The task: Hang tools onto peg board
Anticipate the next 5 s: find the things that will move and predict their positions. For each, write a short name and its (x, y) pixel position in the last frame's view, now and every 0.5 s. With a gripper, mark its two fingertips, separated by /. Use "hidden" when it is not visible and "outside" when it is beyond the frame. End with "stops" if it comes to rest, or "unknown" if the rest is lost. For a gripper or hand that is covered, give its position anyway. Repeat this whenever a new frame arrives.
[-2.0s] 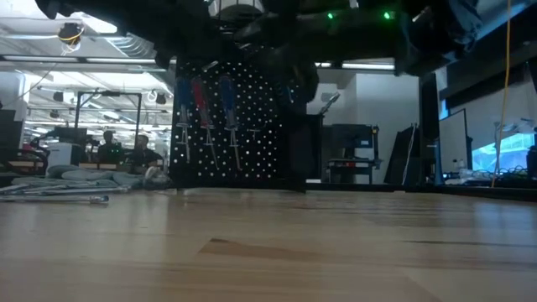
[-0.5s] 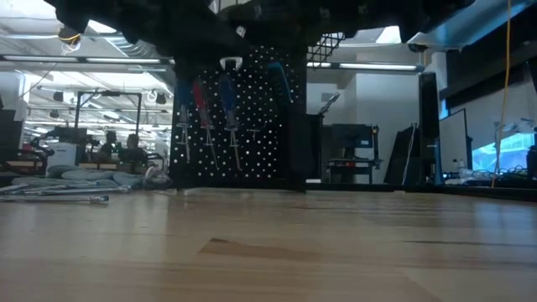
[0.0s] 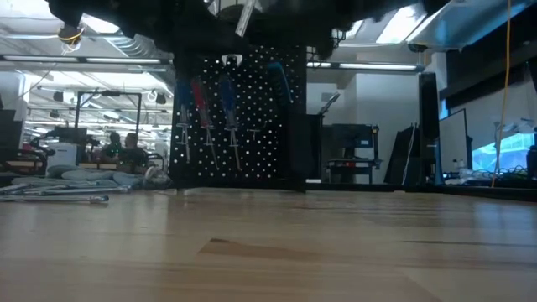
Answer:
silver combination wrench: (244, 21) (250, 14) (249, 15) (255, 66) (260, 110) (262, 125) (264, 140) (267, 154) (255, 155) (259, 156) (261, 157)
left gripper: (247, 43)/(241, 50) (258, 33)/(253, 41) (257, 28)/(252, 43) (208, 65)/(204, 76) (170, 94)/(166, 103) (171, 91)/(167, 101) (173, 88)/(168, 99) (174, 86)/(169, 98) (174, 86)/(169, 98) (165, 106)/(156, 107) (112, 154)/(99, 148)
right gripper: (250, 19)/(255, 34) (248, 14)/(252, 23) (242, 20)/(244, 28) (250, 72)/(253, 78) (256, 116)/(260, 122) (258, 131)/(262, 137) (261, 146)/(264, 151) (263, 158)/(267, 164) (268, 148)/(274, 159) (286, 117)/(292, 124) (314, 77)/(317, 90)

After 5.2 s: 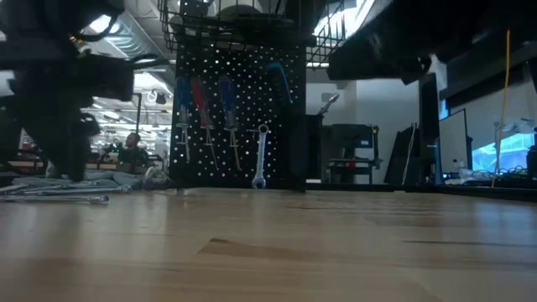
silver combination wrench: (51, 199) (55, 199) (55, 199) (56, 199) (63, 198) (92, 201) (133, 204) (141, 205) (145, 204) (144, 199) (151, 180)
left gripper: (79, 180)/(65, 174) (109, 197)/(97, 198) (171, 181)/(160, 184) (88, 195)/(73, 196) (114, 197)/(100, 201) (149, 198)/(139, 202) (166, 191)/(158, 195) (128, 174)/(120, 178) (128, 173)/(120, 177) (146, 165)/(138, 174) (145, 159)/(137, 167)
right gripper: (328, 60)/(328, 76) (311, 86)/(313, 100) (305, 90)/(309, 103) (306, 88)/(309, 102) (299, 97)/(303, 108) (288, 106)/(292, 113) (273, 116)/(278, 127) (235, 141)/(243, 163) (190, 194)/(196, 202) (189, 195)/(196, 204) (235, 172)/(242, 180)

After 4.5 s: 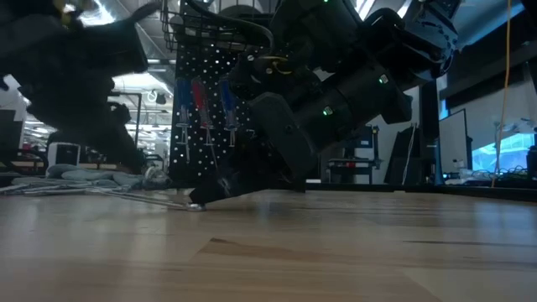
silver combination wrench: (144, 199) (151, 180) (158, 161) (208, 90) (260, 32) (275, 19) (276, 25) (249, 74) (232, 88) (232, 77) (212, 43)
left gripper: (146, 165)/(138, 174) (145, 159)/(137, 167) (144, 153)/(137, 160) (190, 94)/(183, 100) (251, 34)/(245, 42) (266, 22)/(259, 31) (270, 30)/(259, 42) (255, 38)/(247, 50) (250, 45)/(243, 55) (249, 37)/(244, 47) (220, 12)/(215, 22)
right gripper: (189, 195)/(196, 204) (235, 172)/(242, 180) (281, 149)/(289, 157) (292, 101)/(300, 111) (275, 33)/(281, 55) (263, 14)/(269, 38) (266, 22)/(269, 36) (238, 71)/(242, 81) (220, 85)/(224, 95) (218, 86)/(223, 98) (237, 63)/(240, 81)

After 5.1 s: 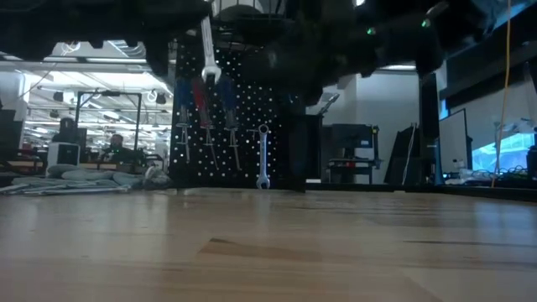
silver combination wrench: (206, 35) (208, 35) (215, 37) (246, 60) (273, 133) (277, 149) (268, 145) (269, 144) (274, 144) (279, 148) (267, 152)
left gripper: (212, 7)/(207, 16) (214, 5)/(209, 13) (213, 8)/(208, 19) (203, 32)/(200, 55) (181, 88)/(178, 106) (180, 92)/(176, 110) stops
right gripper: (242, 58)/(244, 76) (211, 57)/(217, 71) (208, 73)/(212, 83) (242, 91)/(247, 100) (275, 154)/(279, 161) (279, 169)/(283, 176) (269, 166)/(273, 174) (270, 165)/(274, 172) (274, 164)/(278, 171) (276, 170)/(280, 177) (261, 173)/(266, 180)

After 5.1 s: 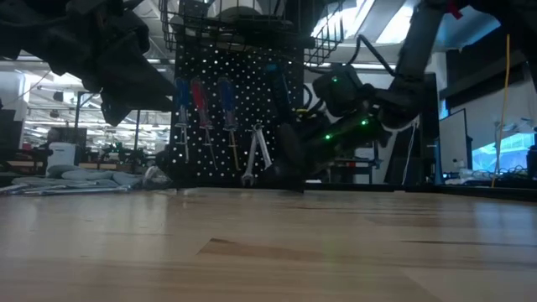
small silver combination wrench: (10, 189) (10, 189) (10, 189) (10, 189) (10, 189) (10, 189) (10, 189) (17, 189) (25, 186) (56, 169) (127, 122)
silver combination wrench: (77, 191) (77, 191) (77, 191) (77, 191) (77, 191) (77, 191) (77, 191) (103, 194) (116, 195) stops
left gripper: (178, 91)/(175, 109) (174, 102)/(170, 118) (170, 113)/(166, 126) (166, 123)/(162, 135) (60, 148)/(46, 155) (10, 183)/(0, 185) (8, 194)/(0, 195) (9, 193)/(1, 195) (17, 190)/(9, 193) (55, 168)/(46, 172) (128, 121)/(121, 126)
right gripper: (258, 174)/(263, 180) (285, 132)/(286, 143) (312, 91)/(310, 105) (338, 49)/(333, 68) (356, 86)/(351, 110) (362, 102)/(352, 124) (357, 101)/(349, 123) (358, 102)/(350, 124) (356, 103)/(348, 124) (351, 106)/(345, 126) (346, 108)/(343, 127)

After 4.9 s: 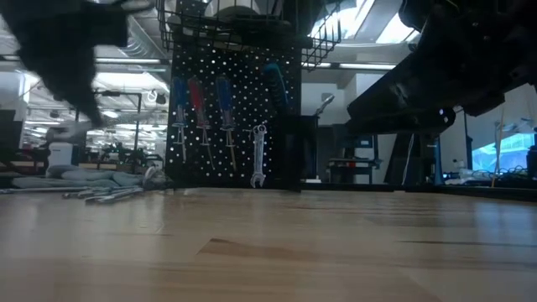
small silver combination wrench: (100, 124) (235, 113) (248, 138) (242, 143) (243, 150) (255, 152) (264, 153) (257, 154) stops
silver combination wrench: (116, 195) (116, 195) (116, 195) (116, 195) (116, 195) (116, 195) (116, 195) (116, 195) (117, 195) (125, 194) (138, 192)
left gripper: (102, 122)/(96, 127) (232, 117)/(225, 122) (248, 138)/(241, 143) (242, 143)/(235, 149) (243, 153)/(236, 158) (243, 148)/(230, 153) (193, 132)/(184, 139) (139, 149)/(125, 159) (129, 184)/(109, 189) (134, 194)/(119, 196) (138, 191)/(131, 194)

